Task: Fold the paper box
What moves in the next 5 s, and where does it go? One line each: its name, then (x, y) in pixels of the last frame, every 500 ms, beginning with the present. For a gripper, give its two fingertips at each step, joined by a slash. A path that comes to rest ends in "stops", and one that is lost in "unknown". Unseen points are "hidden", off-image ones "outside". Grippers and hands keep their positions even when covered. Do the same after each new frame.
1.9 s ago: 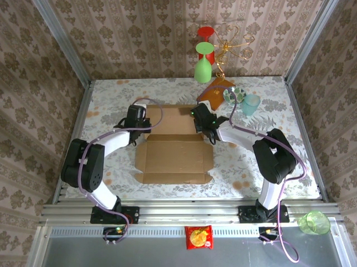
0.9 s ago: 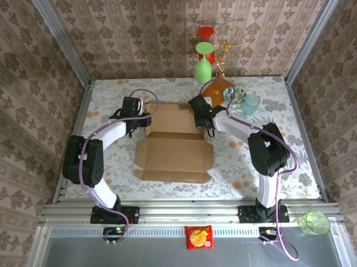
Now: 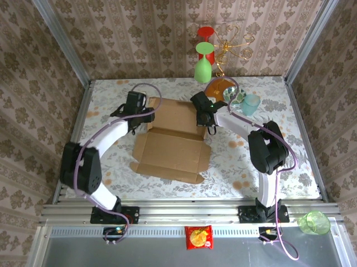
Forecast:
brown cardboard box: (173, 140) (172, 136) (172, 134) (167, 129) (162, 125) (161, 123) (160, 121) (162, 122) (164, 123) (167, 123) (169, 123)
robot's left gripper: (141, 114)/(151, 113) (130, 149)/(141, 142) (138, 162)/(146, 152) (142, 151)/(144, 148) (131, 132)/(131, 132) (124, 111)/(124, 111) (146, 93)/(146, 93) (157, 94)/(157, 94) (158, 93)/(160, 97) (113, 104)/(125, 107) (113, 117)/(123, 117)
robot's right gripper: (208, 120)/(208, 120) (212, 124)/(212, 124) (211, 126)/(211, 126) (210, 127)/(210, 127) (197, 135)/(205, 140) (185, 119)/(194, 125) (189, 96)/(198, 90) (183, 91)/(189, 82) (182, 91)/(182, 91) (192, 95)/(192, 95) (194, 94)/(195, 94)

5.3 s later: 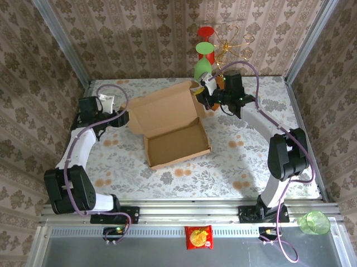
brown cardboard box: (169, 123) (170, 123) (165, 117) (163, 114) (163, 116) (163, 123) (164, 128) (166, 132) stops
robot's left gripper: (119, 114)/(128, 115) (131, 115)/(134, 116) (134, 114)/(134, 114) (127, 96)/(127, 96) (130, 107)/(130, 107) (130, 116)/(130, 115) (131, 120)/(131, 120) (133, 121)/(133, 121) (134, 121)/(134, 121) (134, 121)/(134, 121) (129, 130)/(135, 127)
robot's right gripper: (195, 94)/(195, 94) (195, 94)/(195, 94) (192, 97)/(193, 97) (186, 83)/(186, 83) (187, 91)/(187, 91) (188, 101)/(189, 101) (191, 109)/(196, 109) (196, 110)/(202, 114) (176, 104)/(180, 114) (180, 109)/(180, 111) (180, 112)/(180, 113)

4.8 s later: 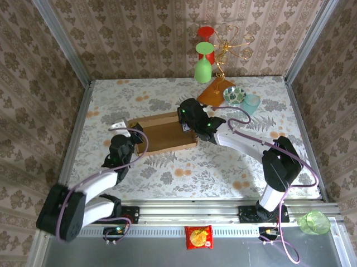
brown cardboard box: (163, 133) (163, 132) (161, 132) (160, 132) (160, 133) (161, 133) (169, 134) (176, 135) (176, 135) (173, 136) (173, 137)
robot's left gripper: (132, 124)/(137, 123) (125, 138)/(128, 135) (117, 128)/(120, 122) (125, 134)/(129, 128) (129, 141)/(132, 136) (134, 142)/(135, 140) (140, 138)/(140, 138) (147, 136)/(147, 136) (147, 137)/(147, 137) (142, 137)/(142, 137) (138, 141)/(143, 138)
robot's right gripper: (180, 112)/(180, 112) (179, 115)/(179, 115) (178, 120)/(178, 120) (178, 124)/(178, 124) (181, 131)/(181, 131) (184, 135)/(186, 140) (200, 113)/(209, 119) (201, 122)/(210, 128) (198, 126)/(205, 133) (194, 127)/(200, 135) (195, 129)/(202, 136)

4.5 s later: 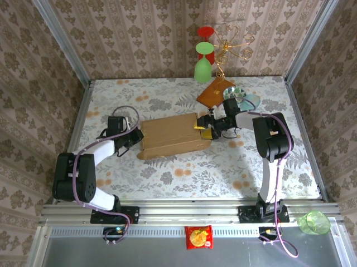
robot's left gripper: (142, 137)/(142, 137) (138, 142)/(143, 138) (136, 146)/(143, 141) (142, 151)/(148, 146) (148, 147)/(149, 146) (145, 149)/(146, 148) (146, 149)/(146, 148) (142, 151)/(146, 147) (133, 150)/(138, 135) (145, 156)/(145, 139) (152, 149)/(149, 137)
robot's right gripper: (194, 127)/(200, 135) (195, 129)/(202, 136) (198, 128)/(205, 135) (198, 127)/(205, 134) (201, 128)/(208, 136) (197, 128)/(206, 136) (194, 124)/(201, 132) (190, 132)/(195, 138) (193, 129)/(197, 137) (196, 132)/(200, 141) (197, 132)/(199, 141)

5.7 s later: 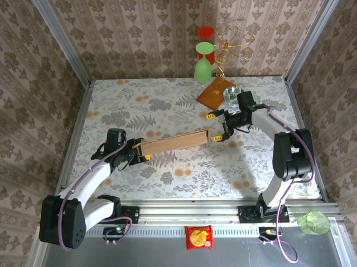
brown cardboard box: (173, 143) (169, 141) (165, 140) (160, 139) (160, 139) (160, 139) (160, 139) (160, 139) (158, 140) (157, 142) (156, 143)
robot's left gripper: (149, 154)/(146, 144) (140, 155)/(137, 145) (137, 154)/(134, 145) (136, 153)/(134, 144) (136, 153)/(134, 144) (135, 153)/(133, 144) (136, 153)/(133, 144) (135, 154)/(133, 144) (135, 154)/(133, 145) (126, 156)/(124, 139) (102, 136)/(104, 130)
robot's right gripper: (206, 121)/(211, 137) (213, 119)/(219, 120) (202, 123)/(208, 119) (198, 122)/(202, 119) (197, 122)/(198, 121) (195, 122)/(195, 122) (193, 123)/(194, 123) (193, 126)/(193, 126) (193, 129)/(193, 129) (191, 128)/(191, 128) (189, 128)/(189, 128)

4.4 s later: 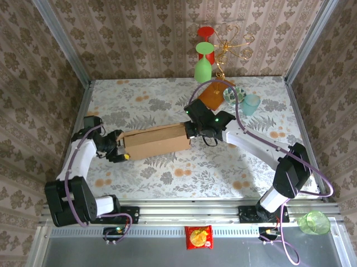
robot's left gripper: (128, 155)/(125, 139) (101, 140)/(103, 130) (113, 138)/(121, 136) (112, 143)/(122, 143) (117, 139)/(124, 140) (117, 142)/(121, 142) (121, 142)/(121, 142) stops

